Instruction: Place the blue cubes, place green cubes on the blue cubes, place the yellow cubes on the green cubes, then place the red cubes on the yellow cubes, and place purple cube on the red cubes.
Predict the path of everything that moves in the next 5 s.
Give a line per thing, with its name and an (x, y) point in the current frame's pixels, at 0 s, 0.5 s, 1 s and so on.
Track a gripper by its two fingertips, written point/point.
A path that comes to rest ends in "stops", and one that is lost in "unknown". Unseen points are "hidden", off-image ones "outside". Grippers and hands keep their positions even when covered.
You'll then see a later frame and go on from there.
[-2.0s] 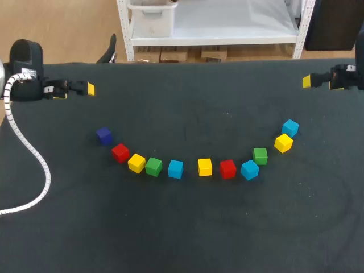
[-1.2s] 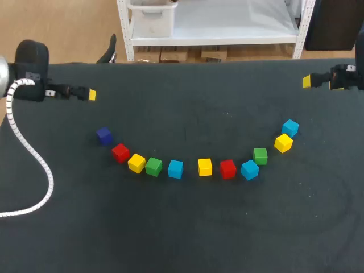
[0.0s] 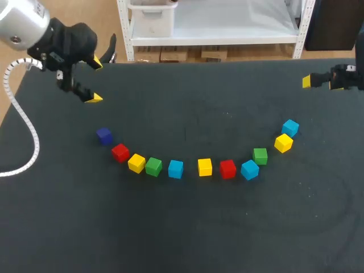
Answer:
robot's left gripper: (99, 68)/(98, 98) (108, 80)/(94, 109) (108, 89)/(95, 115) (107, 86)/(95, 112) stops
robot's right gripper: (305, 85)/(331, 87) (305, 85)/(331, 87) (305, 85)/(331, 87) (306, 85)/(331, 87) (306, 85)/(331, 87) (290, 94)/(312, 84) (300, 103)/(309, 82) (305, 103)/(298, 79) (298, 110)/(276, 84) (293, 138)/(269, 111) (276, 169)/(252, 142)

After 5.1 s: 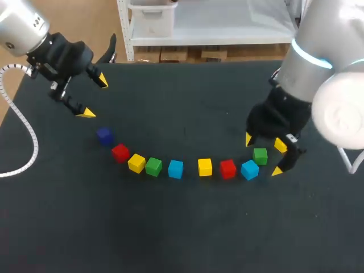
light blue cube: (250, 170) (250, 170) (250, 170) (249, 169) (246, 165) (237, 144) (219, 137) (208, 135) (206, 134) stops
robot's right gripper: (274, 172)/(250, 145) (269, 180)/(246, 155) (263, 175)/(247, 158) (258, 175)/(248, 163) (253, 168)/(247, 159) (245, 145)/(243, 135) (221, 141)/(220, 132) (212, 138)/(211, 129) (211, 139)/(210, 130) stops

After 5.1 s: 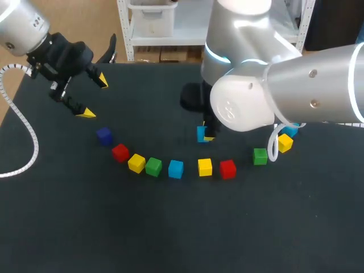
robot's right gripper: (208, 139)/(207, 130) (208, 139)/(208, 130) (208, 139)/(208, 131) (208, 140)/(207, 131) (208, 140)/(207, 131) (208, 145)/(207, 126) (204, 141)/(202, 120) (203, 141)/(202, 120) (203, 140)/(201, 119) (203, 139)/(201, 118) (206, 138)/(204, 113)

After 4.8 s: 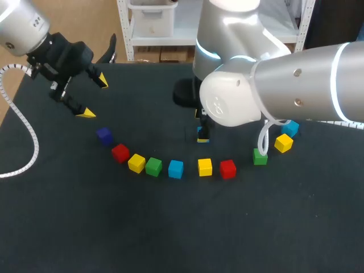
light blue cube: (290, 129) (290, 129) (290, 129) (290, 129) (290, 129) (290, 129) (290, 129) (290, 129) (289, 129) (285, 118) (263, 118)
robot's right gripper: (202, 141)/(200, 118) (230, 131)/(223, 107) (277, 118)/(258, 94) (309, 120)/(286, 97) (317, 128)/(290, 109) (312, 126)/(284, 109) (306, 130)/(281, 114) (299, 130)/(281, 119) (296, 129)/(287, 123) (291, 119)/(285, 112) (266, 120)/(266, 112)

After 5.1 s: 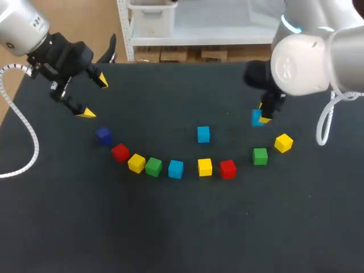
light blue cube: (258, 118) (243, 122) (233, 125) (227, 129) (223, 133) stops
robot's right gripper: (263, 121)/(263, 113) (248, 125)/(248, 117) (238, 128)/(237, 120) (232, 132)/(231, 124) (228, 136)/(227, 128) (227, 136)/(225, 128) stops

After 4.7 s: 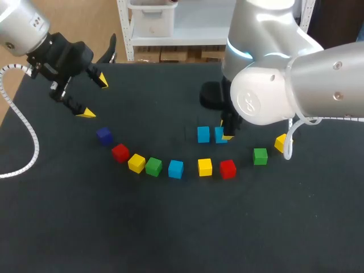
robot's right gripper: (226, 138)/(225, 130) (226, 138)/(225, 130) (226, 137)/(225, 129) (226, 137)/(225, 129) (226, 138)/(225, 129) (226, 137)/(225, 128) (229, 141)/(227, 124) (263, 128)/(256, 108) (298, 120)/(289, 99) (315, 124)/(309, 100) (319, 124)/(313, 100)

